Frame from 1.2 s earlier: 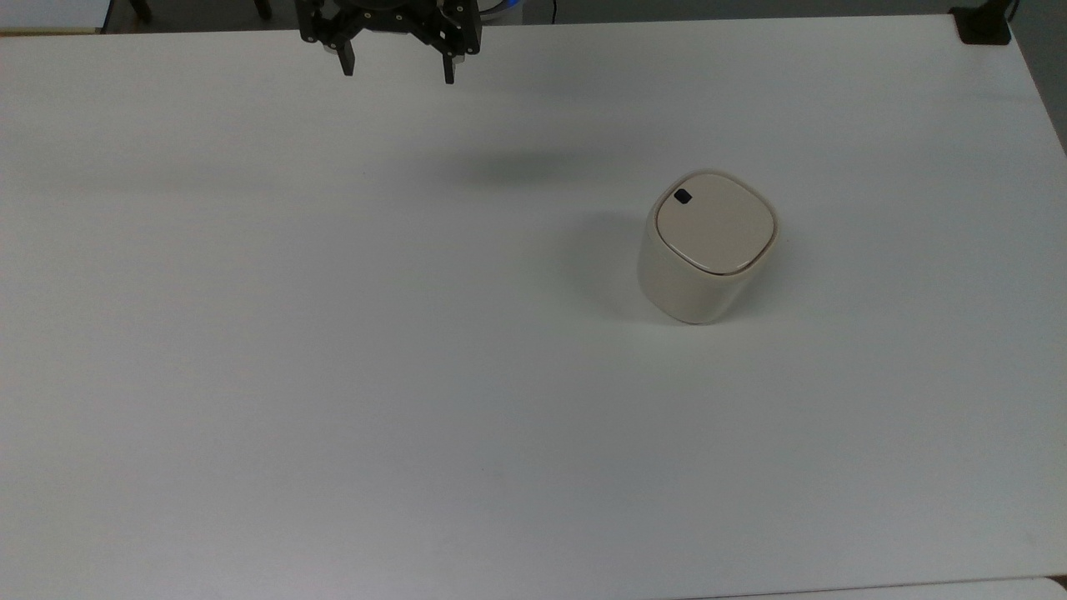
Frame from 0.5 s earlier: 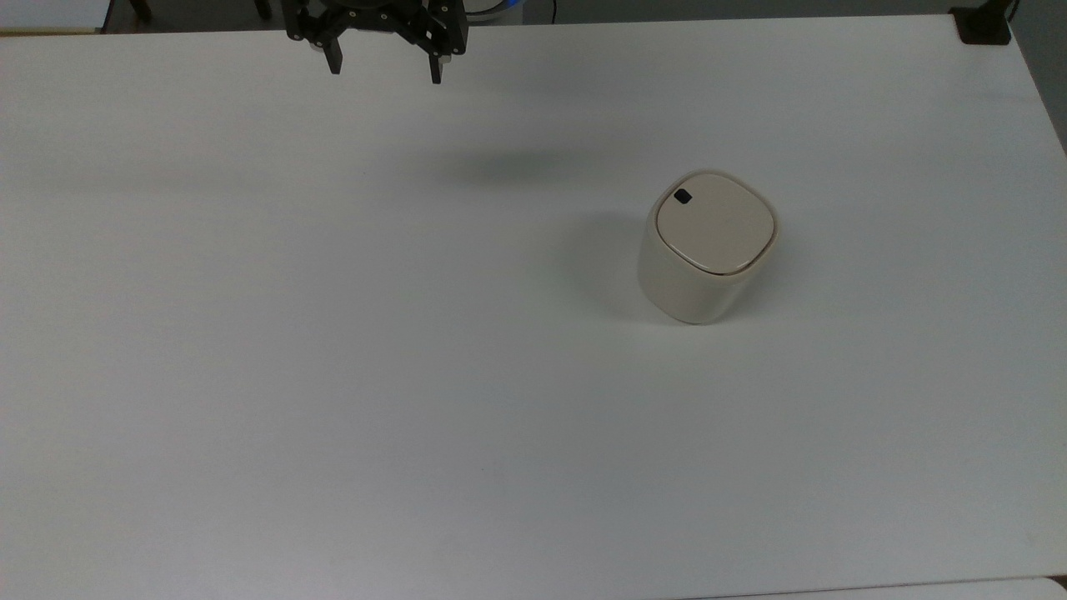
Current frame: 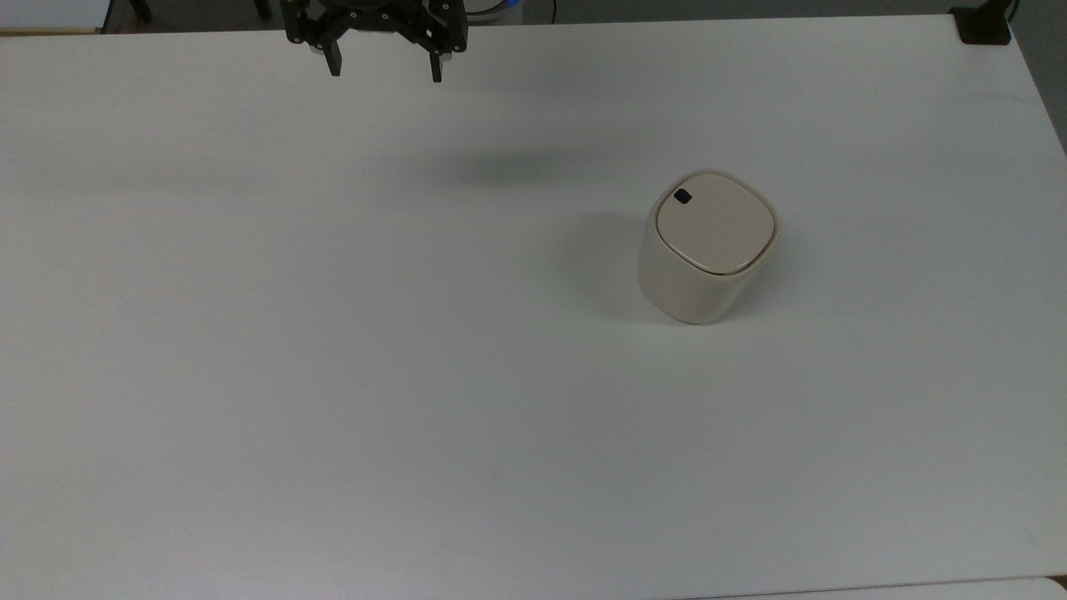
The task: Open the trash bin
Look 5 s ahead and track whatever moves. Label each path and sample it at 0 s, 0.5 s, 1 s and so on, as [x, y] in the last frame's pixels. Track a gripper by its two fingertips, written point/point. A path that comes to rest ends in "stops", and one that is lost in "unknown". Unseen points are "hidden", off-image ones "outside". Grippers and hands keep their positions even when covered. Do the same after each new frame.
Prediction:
beige trash bin lid: [715, 223] [715, 223] [715, 223] [715, 223] [715, 223] [715, 223] [715, 223] [715, 223] [761, 223] stops
gripper: [341, 68]/[433, 73] [342, 71]/[434, 76] [370, 83]/[410, 83] [449, 118]/[454, 117] [616, 142]/[620, 139] [685, 163]/[688, 159] [687, 189]/[690, 185] [683, 200]/[686, 197] [666, 164]/[670, 159] [501, 105]/[539, 89] [368, 59]/[461, 69]

